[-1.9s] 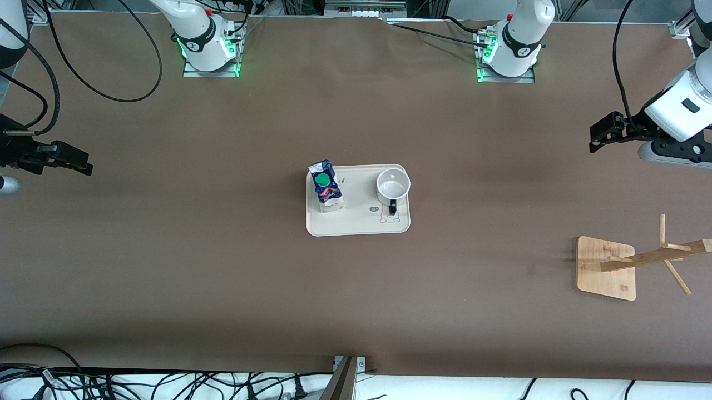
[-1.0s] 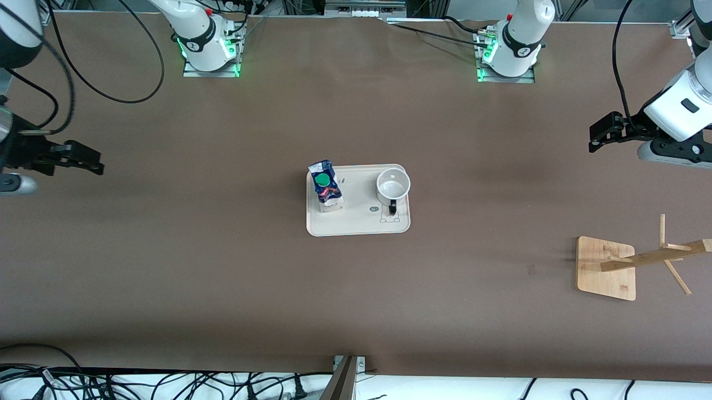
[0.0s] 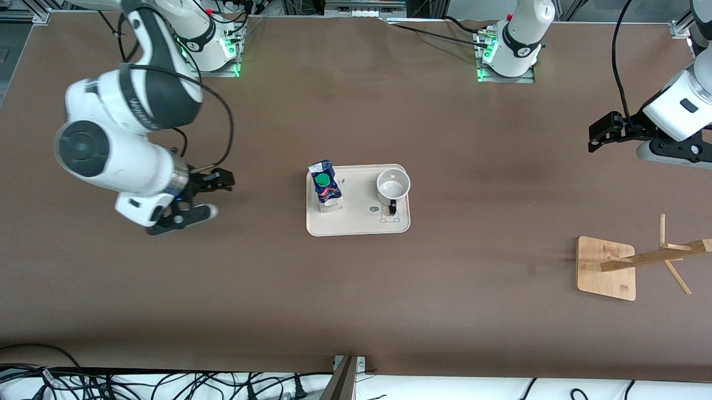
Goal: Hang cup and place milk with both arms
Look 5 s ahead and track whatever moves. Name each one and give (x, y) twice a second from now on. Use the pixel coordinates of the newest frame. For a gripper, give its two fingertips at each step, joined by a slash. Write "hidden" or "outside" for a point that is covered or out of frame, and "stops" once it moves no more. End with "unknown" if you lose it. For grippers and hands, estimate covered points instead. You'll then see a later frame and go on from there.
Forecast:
robot's right gripper: (190, 199)/(227, 188) (243, 194)/(277, 178) (266, 198)/(298, 185) (292, 191)/(325, 180) (304, 185)/(336, 173) (303, 187)/(335, 175) (303, 188)/(334, 177) (308, 185)/(339, 173) (309, 184)/(339, 171) (310, 184)/(334, 173) (318, 181)/(329, 176)

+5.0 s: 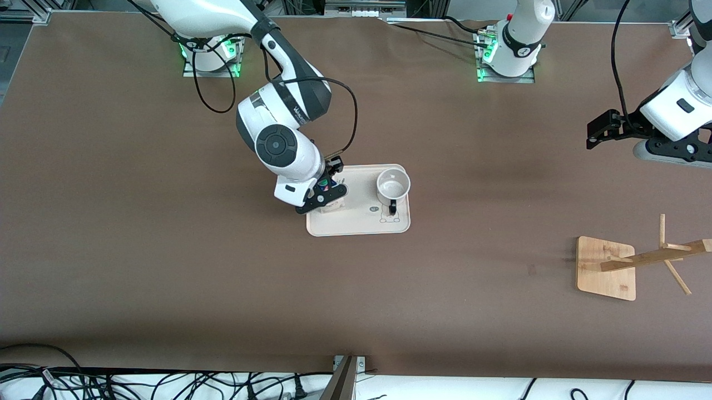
blue and white milk carton: (326, 186) (316, 187) (238, 191) (155, 195) (143, 198) (147, 204) (159, 206) stops
white smiley cup with black handle: (393, 187) (393, 187) (393, 187) (393, 187) (393, 187) (393, 187) (393, 188) (440, 200) (524, 215) (600, 217) (635, 217)
robot's left gripper: (590, 146)/(635, 152) (579, 152)/(622, 159) (544, 157)/(585, 164) (454, 159)/(491, 168) (372, 176)/(403, 180) (369, 186)/(387, 186) (377, 188)/(379, 188) (407, 200)/(409, 200) (519, 217)/(522, 216) (589, 212)/(592, 211) (625, 210)/(628, 210)
robot's right gripper: (318, 181)/(329, 176) (309, 176)/(321, 171) (224, 176)/(238, 174) (131, 181)/(145, 180) (109, 181)/(121, 180) (133, 200)/(145, 200) (140, 201)/(157, 200) (119, 192)/(152, 190) (57, 156)/(97, 151) (36, 160)/(82, 155) (14, 173)/(62, 169)

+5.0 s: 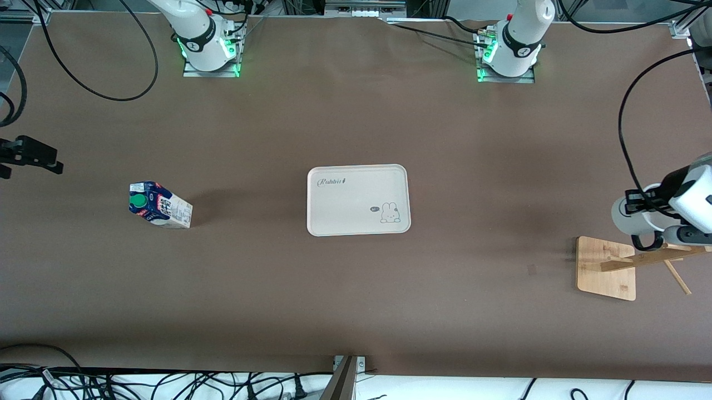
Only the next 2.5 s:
white smiley cup with black handle: (637, 217) (652, 225) (668, 224) (674, 224) (667, 228) (657, 260)
robot's left gripper: (627, 210)/(630, 210) (644, 218)/(647, 218) (658, 219)/(661, 219) (650, 219)/(667, 219) (619, 203)/(660, 208) (587, 183)/(629, 190)
robot's right gripper: (11, 173)/(59, 169) (4, 159)/(54, 155) (3, 159)/(53, 154) outside/(47, 155) (1, 158)/(51, 159) (2, 159)/(52, 157)

